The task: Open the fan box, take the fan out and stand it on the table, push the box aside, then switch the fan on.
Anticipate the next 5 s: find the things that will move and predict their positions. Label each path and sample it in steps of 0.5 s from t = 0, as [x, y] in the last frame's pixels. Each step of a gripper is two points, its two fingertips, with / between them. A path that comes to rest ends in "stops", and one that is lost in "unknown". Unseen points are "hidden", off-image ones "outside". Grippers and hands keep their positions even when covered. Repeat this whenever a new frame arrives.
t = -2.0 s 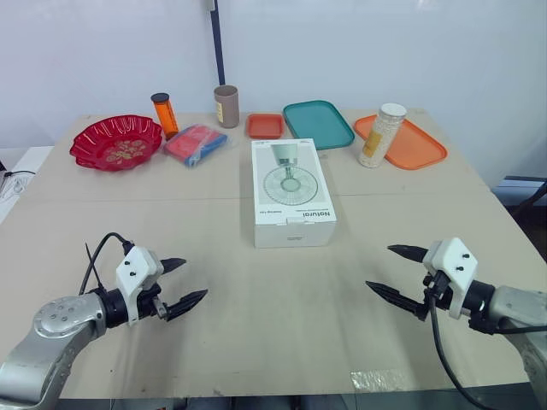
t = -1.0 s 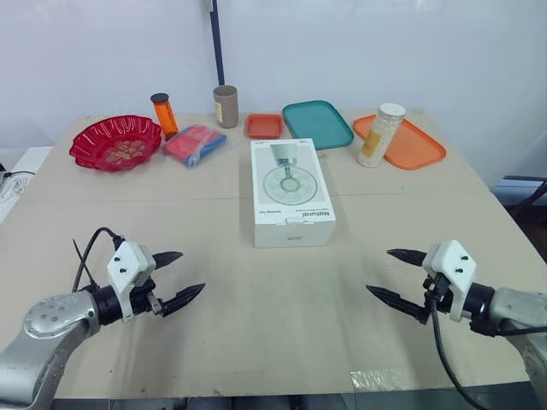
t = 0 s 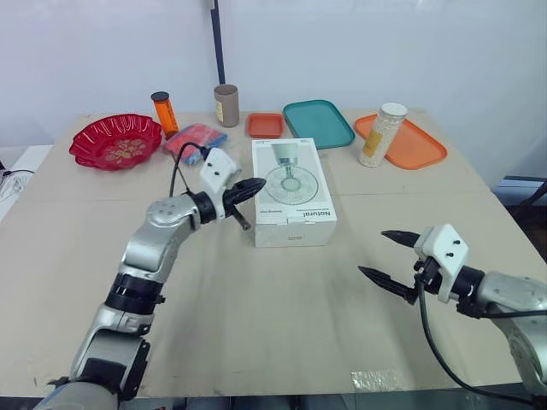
left gripper: [264, 180]/[266, 182] [276, 193]/[278, 196] [276, 193]/[278, 196] [276, 195]/[278, 197] [279, 196]/[280, 199] [284, 199]/[285, 202] stops
right gripper: [381, 232]/[358, 266] [369, 229]/[347, 263] [336, 195]/[312, 231] [315, 192]/[295, 226] [312, 187]/[291, 221] [315, 177]/[292, 211] [314, 176]/[291, 211] [315, 188]/[294, 224] [314, 189]/[293, 224] [320, 190]/[299, 224] [341, 197]/[319, 230]

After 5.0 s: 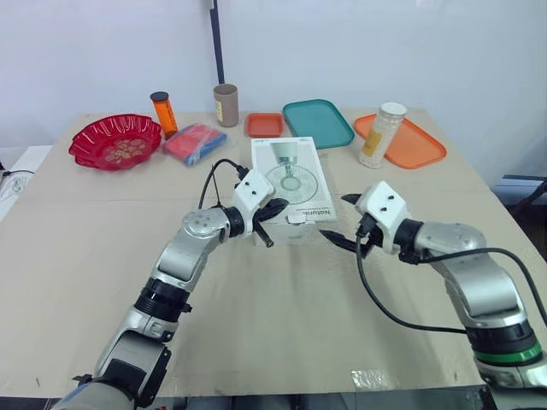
left gripper: [287, 201]/[289, 203] [286, 202]/[288, 204] [285, 202]/[287, 204] [280, 201]/[282, 203] [279, 201]/[281, 203] [279, 200]/[280, 202] [269, 188]/[271, 191] [260, 176]/[261, 179] [249, 171]/[250, 173] [231, 191]/[233, 194] [259, 176]/[261, 178]
right gripper: [341, 197]/[319, 230] [335, 211]/[318, 248] [327, 220]/[310, 258] [326, 244]/[315, 284] [327, 257]/[316, 297] [336, 235]/[318, 266] [333, 232]/[316, 264] [330, 230]/[314, 261] [325, 224]/[310, 254] [314, 201]/[297, 227] [309, 196]/[289, 221]

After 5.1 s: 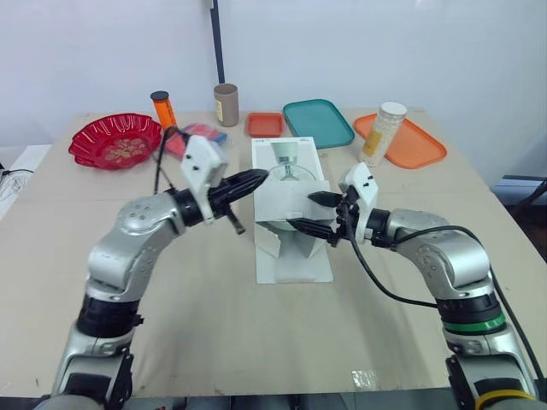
left gripper: [267, 171]/[268, 173] [273, 182]/[275, 185] [279, 194]/[281, 196] [279, 197]/[281, 199] [279, 197]/[281, 200] [281, 199]/[283, 201] [283, 199]/[285, 202] [284, 199]/[287, 202] [282, 200]/[285, 202] stops
right gripper: [308, 196]/[287, 220] [307, 203]/[286, 234] [306, 211]/[285, 249] [300, 228]/[288, 246] [289, 240]/[285, 245] [295, 241]/[293, 243] [318, 240]/[315, 243] [338, 237]/[335, 239] [341, 220]/[339, 222] [336, 211]/[334, 213] [334, 208]/[332, 210]

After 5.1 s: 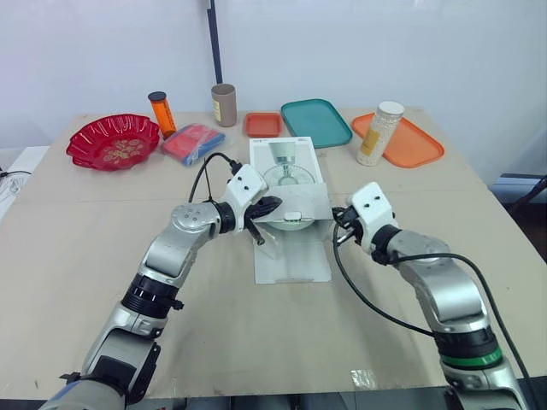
left gripper: [280, 199]/[282, 202] [281, 199]/[284, 202] [282, 208]/[284, 210] [282, 216]/[285, 219] [283, 225]/[285, 228] [277, 230]/[280, 233] [271, 235]/[274, 238] [237, 231]/[240, 234] [229, 223]/[232, 227] [229, 220]/[232, 223] [230, 217]/[233, 220]
right gripper: [334, 208]/[332, 210] [317, 184]/[315, 187] [311, 185]/[309, 187] [305, 185]/[303, 188] [299, 185]/[297, 188] [298, 186]/[296, 189] [298, 187]/[295, 189] [297, 188]/[294, 190] stops

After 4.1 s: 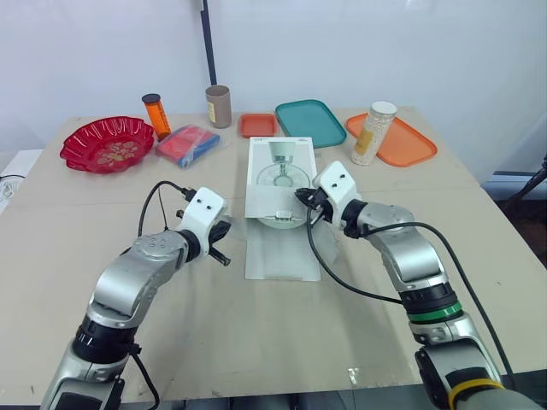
left gripper: [228, 222]/[231, 225] [229, 219]/[232, 222] [230, 216]/[233, 219] [232, 214]/[234, 216] [236, 223]/[237, 226] [239, 232]/[239, 235] [231, 242]/[229, 245] [235, 250]/[233, 254] [250, 247]/[247, 252] [259, 239]/[256, 245] [267, 230]/[264, 238]
right gripper: [297, 190]/[295, 192] [297, 191]/[294, 193] [296, 192]/[294, 194] [296, 193]/[293, 196] [294, 194]/[291, 196] [292, 194]/[290, 197] [290, 195]/[287, 198] stops

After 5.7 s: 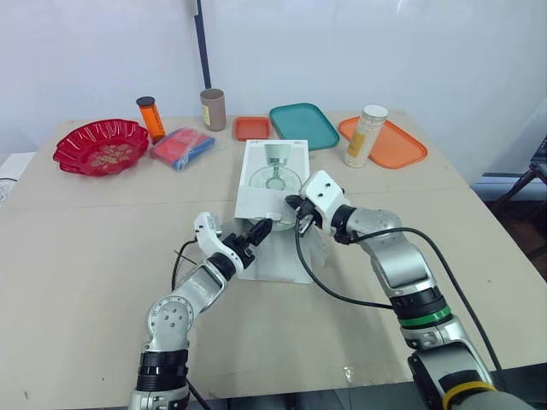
white cardboard fan box: [275, 197] [275, 197] [275, 197] [276, 197] [276, 196] [277, 196] [275, 197] [268, 201] [262, 204] [258, 206] [255, 207]
mint green desk fan: [275, 196] [275, 196] [275, 196] [276, 196] [276, 195] [277, 195] [273, 200] [265, 210] [260, 219] [257, 228] [253, 235]
left gripper: [272, 219]/[269, 228] [272, 217]/[269, 226] [270, 219]/[269, 226] [270, 217]/[268, 223] [270, 216]/[268, 221] [269, 217]/[268, 221] [268, 222]/[267, 225] [264, 235]/[263, 238] [257, 247]/[256, 251] [248, 258]/[247, 261] [239, 265]/[239, 268]
right gripper: [287, 196]/[285, 198] [287, 196]/[284, 198] [286, 196]/[284, 199] [287, 197]/[285, 200] [287, 197]/[285, 200] [287, 197]/[285, 200] [285, 198]/[282, 201] [278, 201]/[275, 204] [273, 203]/[270, 205] [269, 204]/[266, 207] [266, 205]/[263, 208]

